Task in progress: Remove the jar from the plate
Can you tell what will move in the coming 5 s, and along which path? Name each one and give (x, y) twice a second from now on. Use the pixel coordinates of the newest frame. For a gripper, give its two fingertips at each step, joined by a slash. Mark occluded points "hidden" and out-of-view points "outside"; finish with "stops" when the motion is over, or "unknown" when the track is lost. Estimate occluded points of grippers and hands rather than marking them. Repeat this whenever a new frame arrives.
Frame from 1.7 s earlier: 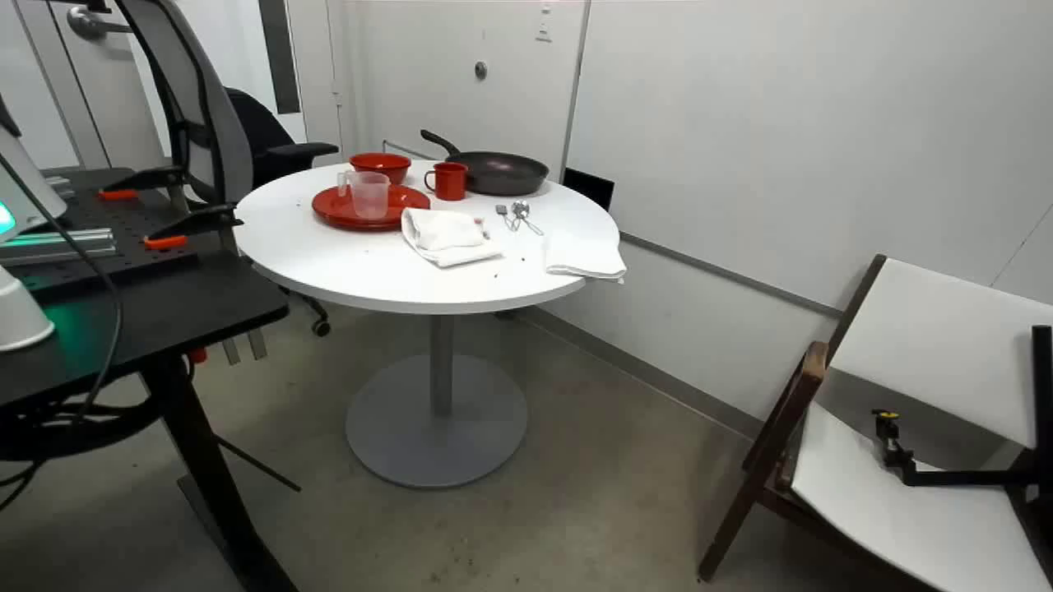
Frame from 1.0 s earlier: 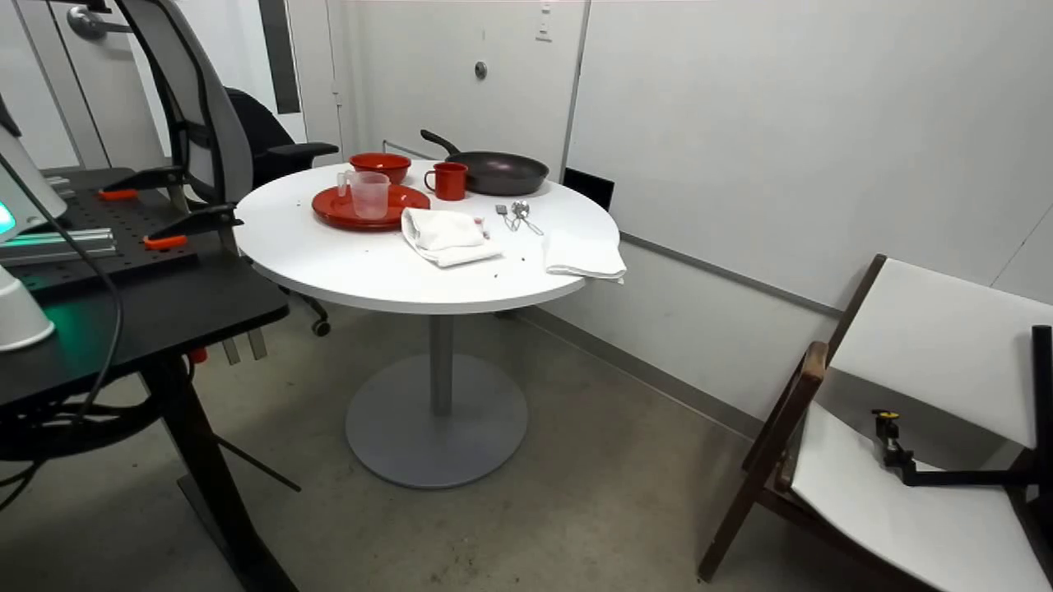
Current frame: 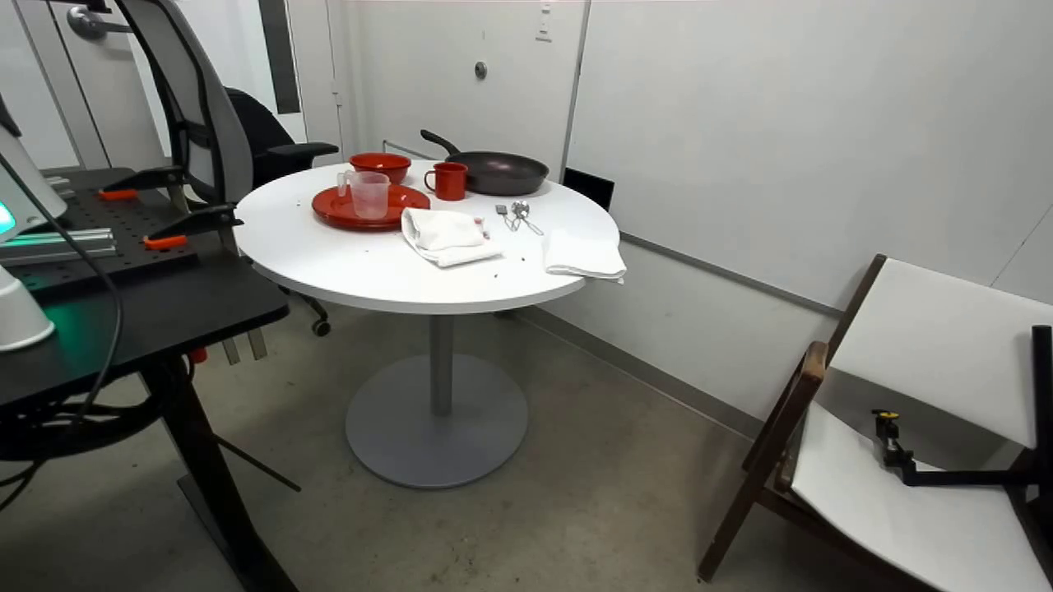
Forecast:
gripper: outside outside outside (242, 29)/(234, 28) (280, 65)/(278, 63) (323, 92)/(323, 90) (335, 120)/(333, 116) (346, 141)/(345, 135) (351, 148)/(349, 142) stops

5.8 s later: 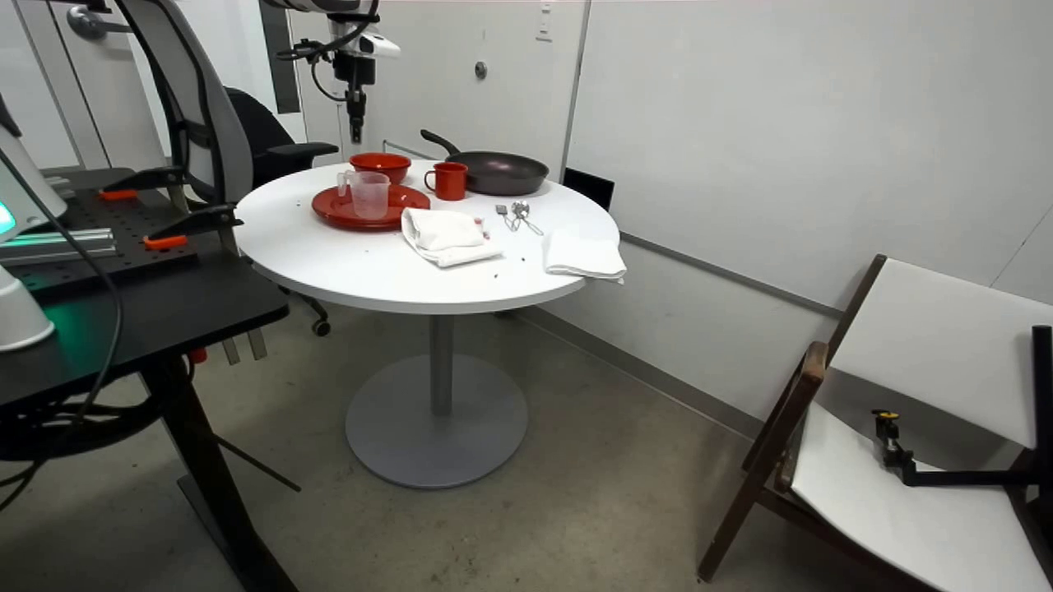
gripper: (358, 145)/(356, 137) (357, 153)/(359, 143) (355, 169)/(359, 157) (358, 179)/(362, 166) (365, 182)/(367, 170) (371, 187)/(372, 182) (377, 187)/(377, 187) (382, 183)/(382, 183) (385, 173)/(385, 173) (382, 182)/(382, 182) (378, 194)/(379, 193)

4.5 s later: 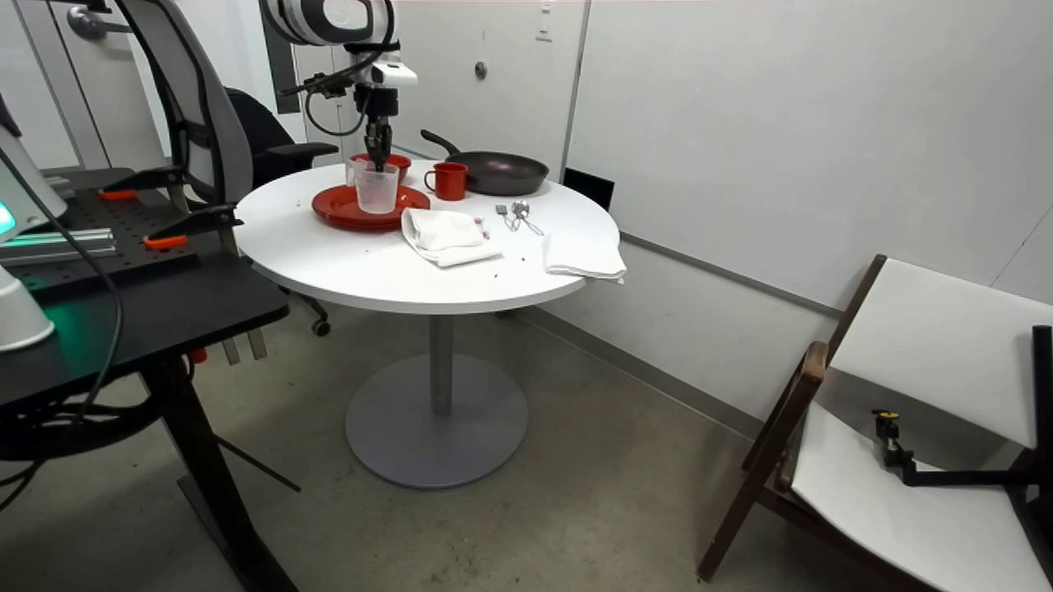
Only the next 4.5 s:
clear plastic measuring cup: (373, 187) (370, 200) (362, 212) (355, 227) (353, 233) stops
gripper: (382, 181)/(382, 181) (378, 193)/(379, 193) (374, 203)/(374, 202) (368, 215)/(368, 214) (363, 228)/(364, 228) (362, 230)/(366, 227) (355, 232)/(371, 221) (353, 218)/(374, 204) (355, 174)/(362, 161) (338, 149)/(327, 139)

